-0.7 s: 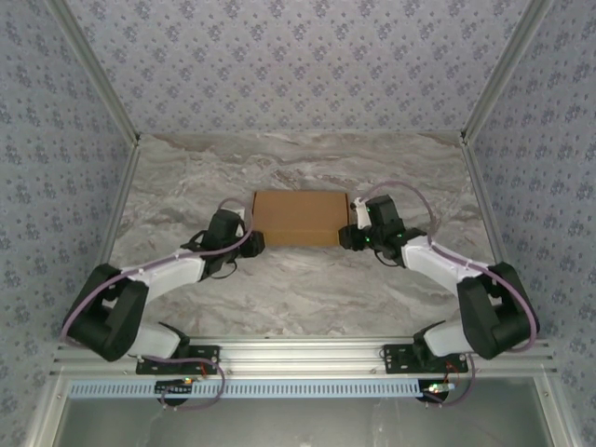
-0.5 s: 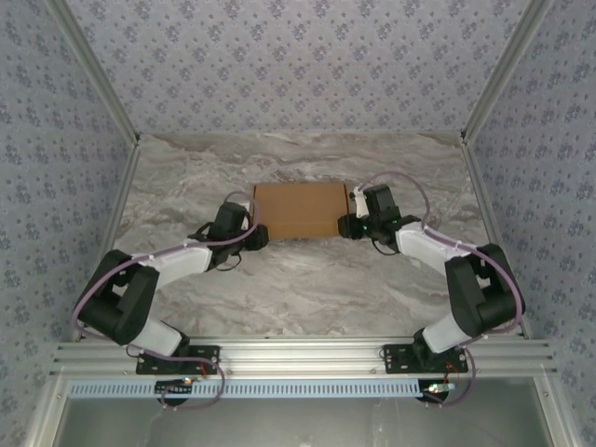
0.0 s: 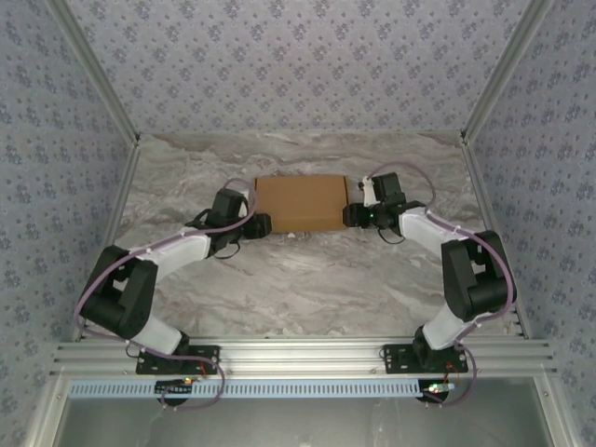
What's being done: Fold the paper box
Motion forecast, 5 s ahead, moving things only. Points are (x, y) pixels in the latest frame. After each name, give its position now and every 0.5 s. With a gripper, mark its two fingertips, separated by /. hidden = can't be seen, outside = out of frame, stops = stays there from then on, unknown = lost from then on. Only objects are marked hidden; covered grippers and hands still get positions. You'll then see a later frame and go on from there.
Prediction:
brown cardboard box: (302, 203) (302, 199) (305, 188) stops
robot's left gripper: (247, 225)/(267, 223) (252, 208)/(268, 203) (259, 191)/(273, 185) (246, 188)/(270, 182) (183, 208)/(217, 202) (146, 236)/(178, 224) (165, 222)/(196, 216) (167, 217)/(199, 213) stops
robot's right gripper: (345, 216)/(361, 216) (335, 198)/(350, 200) (340, 182)/(352, 185) (348, 172)/(370, 174) (374, 208)/(409, 203) (409, 226)/(443, 231) (399, 214)/(432, 216) stops

